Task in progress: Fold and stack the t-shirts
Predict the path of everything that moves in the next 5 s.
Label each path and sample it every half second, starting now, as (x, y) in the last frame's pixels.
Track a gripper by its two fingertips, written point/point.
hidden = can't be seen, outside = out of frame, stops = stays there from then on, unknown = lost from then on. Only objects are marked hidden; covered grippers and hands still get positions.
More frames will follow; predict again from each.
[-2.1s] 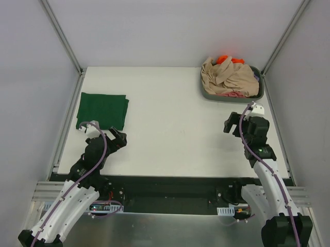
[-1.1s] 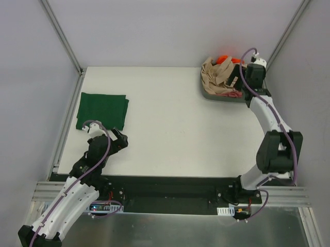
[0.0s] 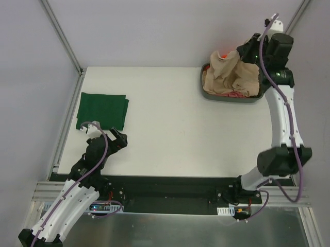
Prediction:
beige t-shirt: (232, 74) (215, 86) (187, 123) (182, 142) (184, 143) (176, 135) (168, 117) (160, 118) (162, 132) (174, 136) (175, 135)
robot's left gripper: (109, 142)/(125, 135) (110, 141)/(126, 135) (110, 141)/(126, 135) (128, 135)/(144, 129) (152, 129)/(159, 127) (153, 117)/(153, 116) (110, 82)/(111, 82) (66, 74)/(66, 74) (133, 62)/(140, 61) (135, 92)/(153, 89) (135, 140)/(152, 137)
robot's right gripper: (238, 48)/(238, 48) (221, 40)/(221, 40) (207, 60)/(207, 60) (230, 124)/(230, 124) (234, 126)/(234, 126) (237, 122)/(237, 122) (256, 88)/(256, 88) (276, 108)/(276, 108) (239, 115)/(242, 117) (230, 120)/(248, 127) (206, 126)/(222, 128)

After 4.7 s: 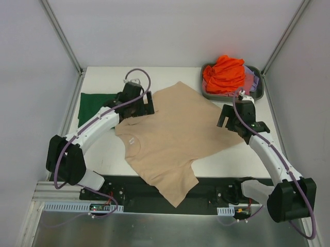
beige t-shirt: (175, 135) (175, 135) (174, 131) (172, 127) (173, 127) (173, 127) (171, 125) (172, 120) stops
folded green t-shirt: (102, 111) (102, 111) (103, 107) (104, 102) stops
robot's left gripper: (136, 113)/(154, 111) (136, 143)/(152, 139) (142, 119)/(158, 114) (150, 102)/(165, 99) (146, 112)/(164, 111) (137, 148)/(154, 145) (127, 145)/(143, 139) (124, 135)/(140, 129) (124, 134)/(140, 128) (125, 134)/(142, 128) (112, 156)/(126, 147)
robot's right gripper: (220, 122)/(237, 126) (200, 132)/(216, 134) (186, 143)/(202, 144) (165, 150)/(180, 146) (187, 146)/(204, 144) (200, 154)/(217, 155) (206, 149)/(223, 152) (210, 137)/(227, 142) (230, 135)/(247, 143) (225, 143)/(241, 152) (225, 146)/(241, 155)

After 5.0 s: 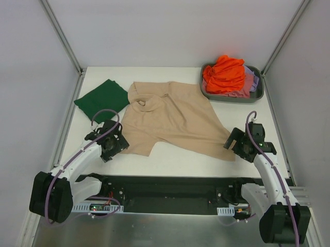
beige t-shirt: (173, 119) (173, 119) (173, 119) (173, 119) (173, 119) (173, 119) (173, 119) (173, 119) (173, 118) (169, 108) (175, 113)
robot's left gripper: (112, 157)/(126, 148) (113, 157)/(121, 150) (115, 151)/(121, 146) (122, 146)/(122, 145) (120, 146)/(121, 146) (120, 147)/(121, 147) (121, 147)/(121, 146) (121, 147)/(121, 146) (121, 147)/(121, 146) (114, 111)/(115, 111) (76, 67)/(77, 66)
robot's right gripper: (225, 147)/(241, 155) (225, 147)/(241, 156) (224, 147)/(240, 155) (225, 147)/(240, 156) (228, 152)/(243, 162) (230, 157)/(239, 163) (230, 159)/(237, 163) (231, 159)/(234, 161) (230, 153)/(230, 153) (244, 121)/(244, 121) (273, 95)/(273, 95)

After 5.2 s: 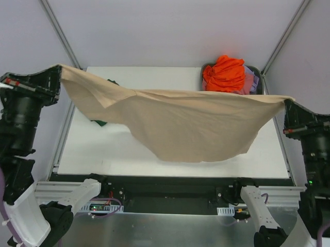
beige t-shirt: (178, 117) (153, 144) (171, 137) (178, 140) (179, 142) (180, 146) (180, 148) (180, 149) stops
robot's left gripper: (58, 64)/(59, 63) (34, 63)/(35, 63) (126, 54)/(127, 54) (139, 80)/(140, 79) (134, 92)/(135, 92) (129, 112)/(130, 111) (132, 124)/(132, 123) (133, 135)/(133, 135) (138, 141)/(139, 140) (141, 143)/(142, 143) (142, 144)/(142, 144)
robot's right gripper: (289, 98)/(289, 98) (297, 103)/(297, 103) (252, 93)/(252, 93) (239, 105)/(239, 105) (243, 101)/(243, 101) (246, 102)/(246, 102) (248, 103)/(248, 103) (248, 104)/(248, 104) (248, 110)/(248, 110) (248, 111)/(248, 111) (249, 113)/(249, 113)

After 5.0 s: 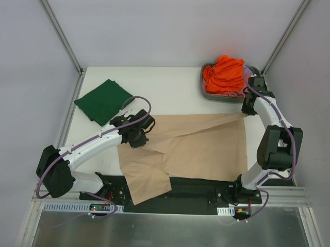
robot's left gripper: (142, 144)/(142, 144) (141, 144)/(142, 143) (142, 143)/(142, 143) (139, 135)/(139, 134) (142, 133)/(142, 132) (141, 135)/(142, 134) (142, 142)/(142, 142) (147, 152)/(148, 151) (150, 152)/(151, 152) (156, 152)/(157, 152) (154, 157)/(154, 157)
robot's right gripper: (249, 114)/(249, 114) (244, 122)/(254, 125) (212, 125)/(225, 125) (166, 152)/(173, 146) (159, 152)/(165, 147) (163, 148)/(163, 147) (166, 147)/(166, 147) (171, 152)/(171, 152) (175, 152)/(175, 152) (178, 154)/(178, 153) (179, 155)/(180, 155)

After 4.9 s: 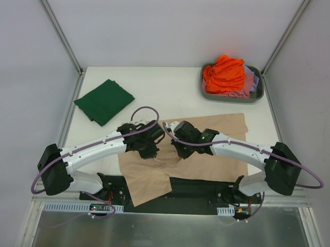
beige t-shirt: (180, 153) (180, 153) (180, 153) (180, 153) (180, 153) (180, 153) (178, 151) (177, 146) (177, 146) (178, 146) (180, 142)
robot's left gripper: (154, 156)/(155, 156) (141, 162)/(160, 158) (121, 144)/(137, 136) (127, 142)/(133, 139) (130, 139)/(134, 137) (127, 132)/(128, 131) (126, 123)/(127, 122) (125, 116)/(126, 115) (117, 117)/(133, 109) (132, 147)/(149, 143) (134, 139)/(150, 134)
robot's right gripper: (179, 155)/(180, 155) (179, 161)/(190, 152) (206, 131)/(223, 132) (216, 130)/(231, 134) (216, 129)/(232, 134) (216, 130)/(232, 134) (217, 131)/(233, 136) (217, 132)/(233, 137) (221, 128)/(237, 134) (218, 142)/(233, 148) (224, 133)/(237, 143)

